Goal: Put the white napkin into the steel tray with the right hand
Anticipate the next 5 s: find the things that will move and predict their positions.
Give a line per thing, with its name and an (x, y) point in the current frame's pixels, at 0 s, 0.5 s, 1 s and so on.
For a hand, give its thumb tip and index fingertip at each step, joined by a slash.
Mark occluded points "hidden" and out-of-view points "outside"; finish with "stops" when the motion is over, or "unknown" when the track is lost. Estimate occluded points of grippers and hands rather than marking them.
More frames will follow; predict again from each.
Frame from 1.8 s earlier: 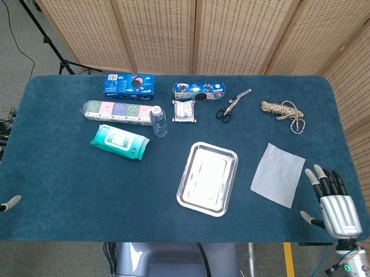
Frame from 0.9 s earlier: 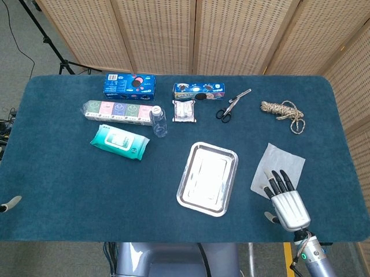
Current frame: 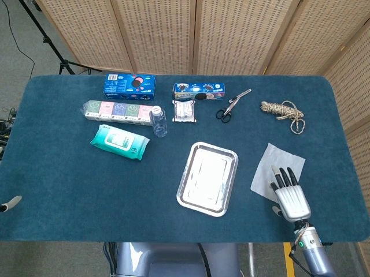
white napkin: (278, 175) (278, 175) (278, 175) (279, 172) (279, 170) (279, 170) (277, 166) (271, 160) (239, 152) (217, 149) (212, 158)
right robot hand: (273, 207)/(271, 184) (273, 205)/(271, 182) (273, 203)/(272, 181) (273, 198)/(272, 181) (273, 193)/(272, 182) (273, 191)/(272, 181) (273, 185)/(273, 175) (272, 165)/(274, 156) (248, 148)/(246, 137) (230, 144)/(225, 132) (220, 167)/(216, 156)

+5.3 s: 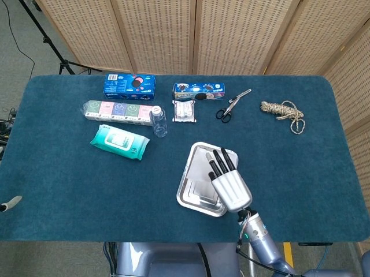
white napkin: (210, 166) (206, 171) (210, 171) (211, 177) (210, 177) (210, 177) (210, 177) (210, 177) (210, 177) (210, 177) (210, 183)
left robot hand: (21, 197)/(0, 149) (23, 198)/(6, 149) (21, 197)/(3, 148) (22, 197)/(3, 148) (22, 197)/(4, 149) stops
right robot hand: (214, 185)/(210, 174) (204, 194)/(200, 185) (210, 196)/(207, 188) (213, 204)/(210, 196) (205, 204)/(203, 185) (215, 206)/(207, 187) (227, 204)/(219, 192) (227, 200)/(221, 190) (228, 200)/(223, 190) (224, 204)/(219, 196) (225, 209)/(220, 201)

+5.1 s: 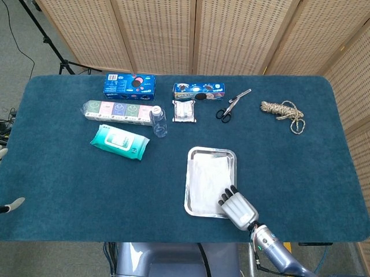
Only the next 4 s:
right robot hand: (225, 210)/(220, 203) (220, 211)/(215, 202) (211, 207)/(204, 196) (195, 193)/(185, 183) (196, 186)/(188, 177) (198, 182)/(191, 173) (204, 178)/(198, 169) (206, 175)/(198, 163) (213, 170)/(201, 148)

